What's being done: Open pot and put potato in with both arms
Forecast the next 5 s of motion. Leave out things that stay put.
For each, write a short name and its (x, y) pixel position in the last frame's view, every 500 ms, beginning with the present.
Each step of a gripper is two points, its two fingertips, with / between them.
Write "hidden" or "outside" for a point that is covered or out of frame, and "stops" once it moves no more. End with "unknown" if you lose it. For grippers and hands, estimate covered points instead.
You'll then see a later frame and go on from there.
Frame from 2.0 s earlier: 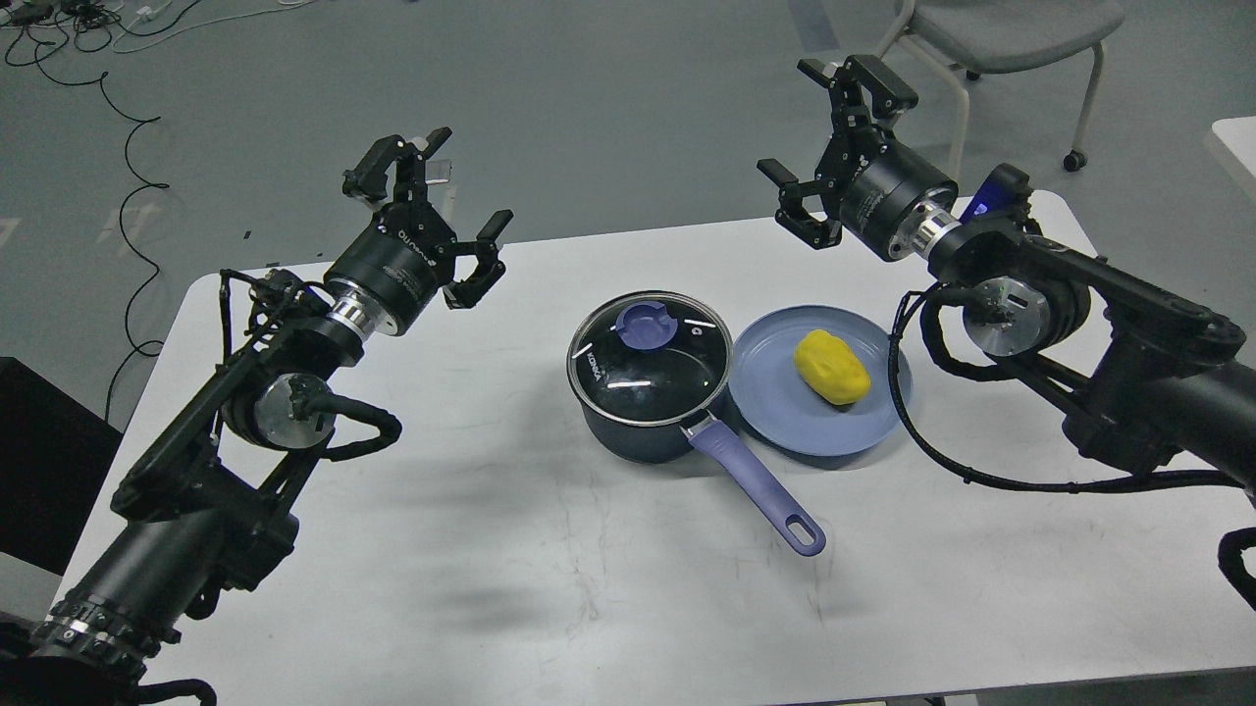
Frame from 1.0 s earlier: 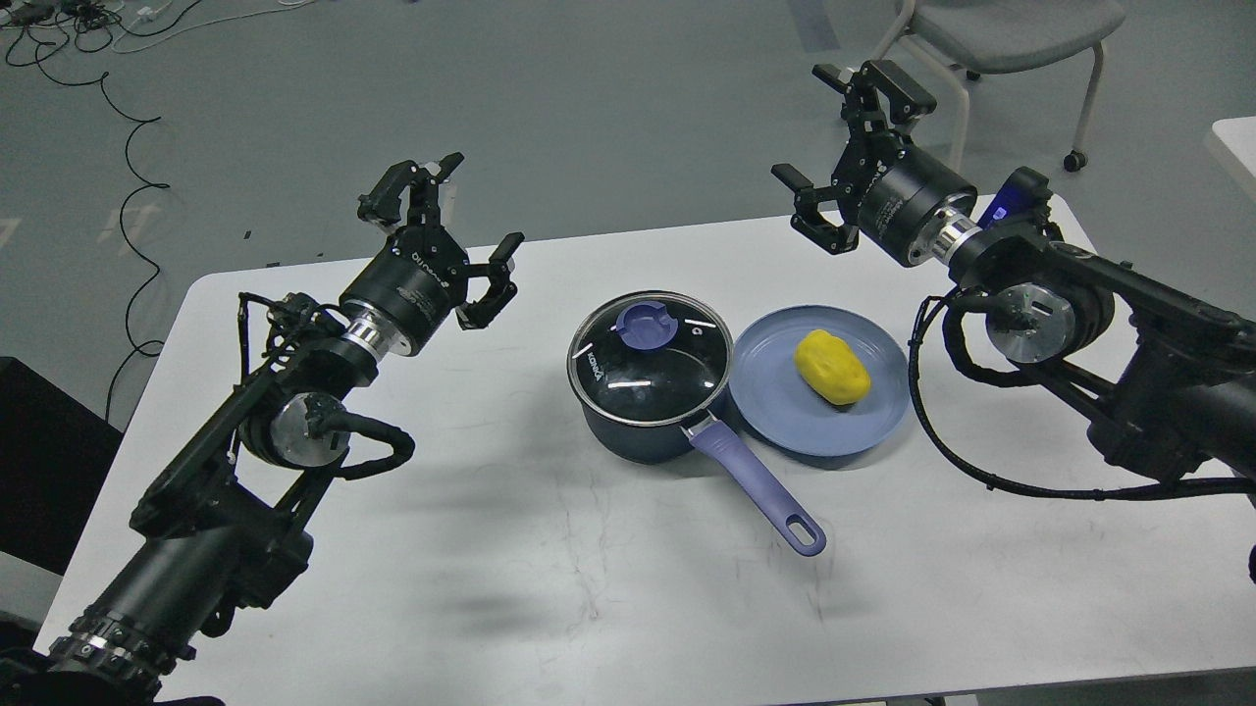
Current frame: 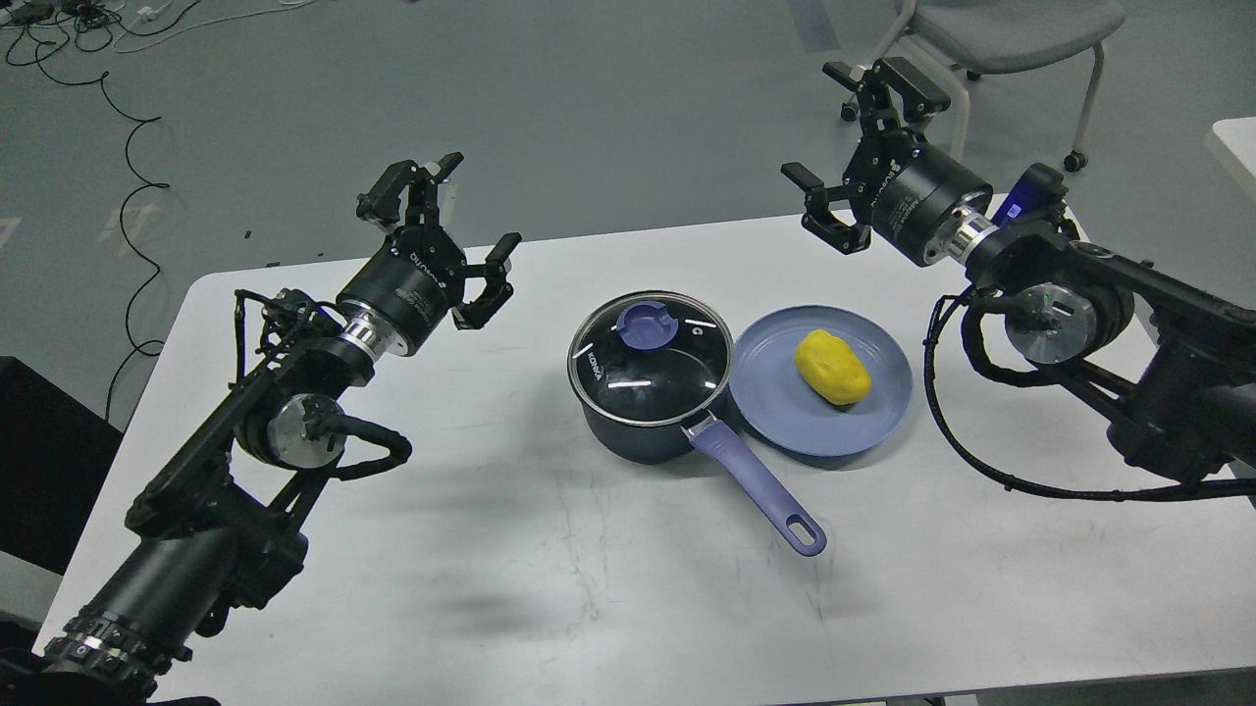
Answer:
glass lid with blue knob: (650, 357) (650, 357) (650, 357) (650, 357) (650, 357) (650, 357) (650, 357) (650, 357) (653, 358) (652, 340) (598, 314)
robot's left gripper: (455, 151)/(511, 224) (484, 117)/(491, 180) (663, 270)/(603, 227) (716, 328)/(661, 272) (701, 352)/(651, 299) (707, 346)/(657, 288) (703, 355)/(654, 298) (695, 360)/(647, 304) (687, 349)/(656, 314) (686, 349)/(663, 321) (650, 254)/(624, 229)
robot's right gripper: (824, 69)/(783, 162) (891, 112)/(844, 198) (952, 110)/(901, 195) (964, 110)/(914, 195) (968, 115)/(919, 200) (972, 126)/(923, 210) (973, 131)/(924, 214) (973, 134)/(925, 217) (970, 146)/(924, 229) stops

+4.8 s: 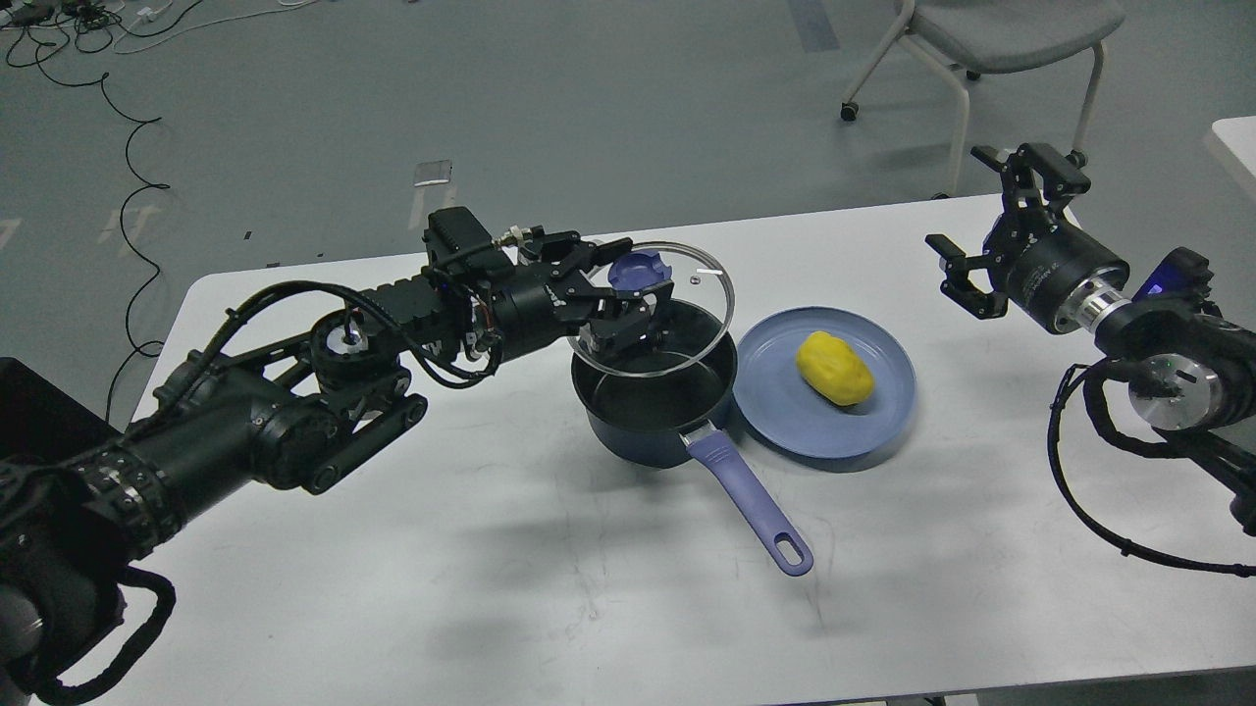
glass lid with blue knob: (650, 308) (513, 325) (446, 372) (414, 434) stops
yellow potato: (836, 369) (836, 369) (836, 369) (836, 369) (836, 369) (836, 369) (836, 369) (836, 369) (828, 367) (825, 363) (797, 304)
robot's left gripper: (676, 300)/(651, 273) (531, 265)/(504, 242) (448, 395)/(421, 372) (434, 417)/(402, 390) (438, 438)/(384, 397) (416, 386)/(357, 363) outside/(326, 53) outside/(323, 70) outside/(298, 69) outside/(284, 64) outside/(281, 89)
robot's right gripper: (973, 151)/(928, 232) (969, 143)/(923, 225) (975, 138)/(929, 220) (976, 140)/(931, 222) (974, 147)/(930, 229) (964, 147)/(927, 229) (825, 225)/(867, 256) (851, 364)/(905, 338) (819, 368)/(871, 340) (790, 380)/(832, 357) (804, 363)/(815, 357)

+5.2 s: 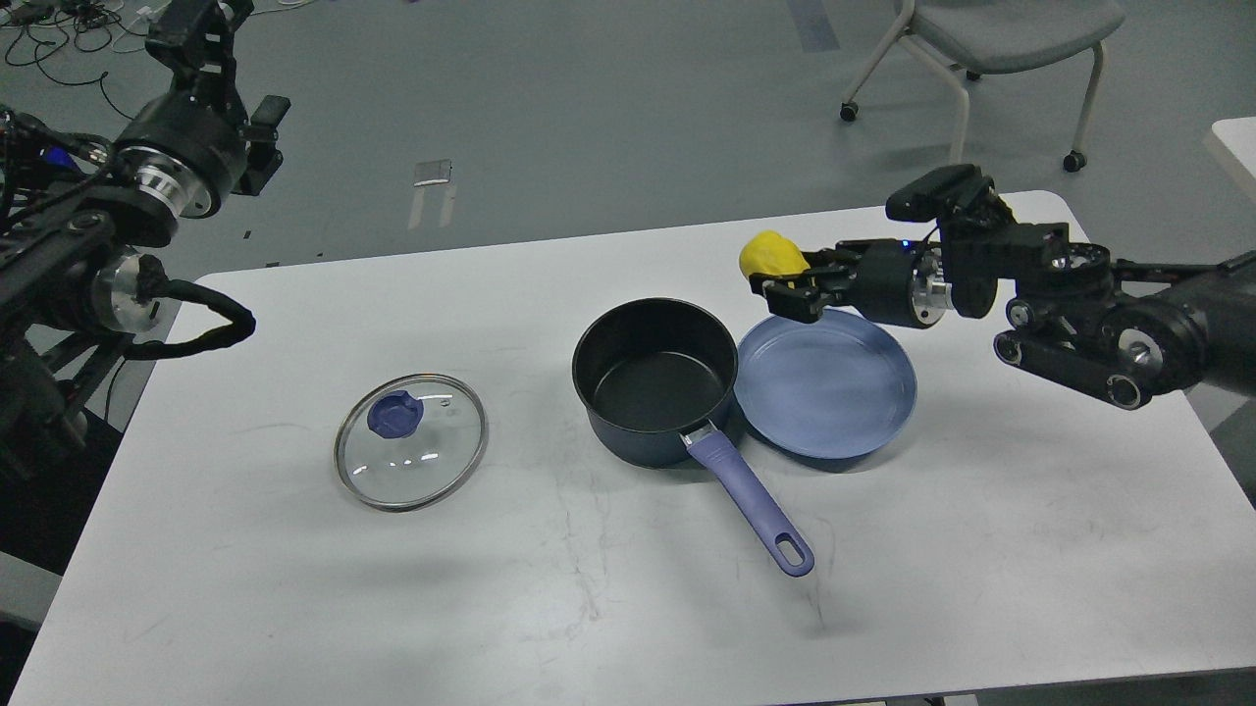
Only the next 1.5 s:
yellow potato: (777, 261) (636, 298) (618, 352) (642, 395)
robot's left gripper: outside/(281, 89) outside/(277, 82) outside/(316, 68) (353, 72)/(404, 154)
robot's right gripper: (760, 285)/(771, 278) (612, 332)/(658, 302) (612, 297)/(668, 281) (737, 20)/(743, 101)

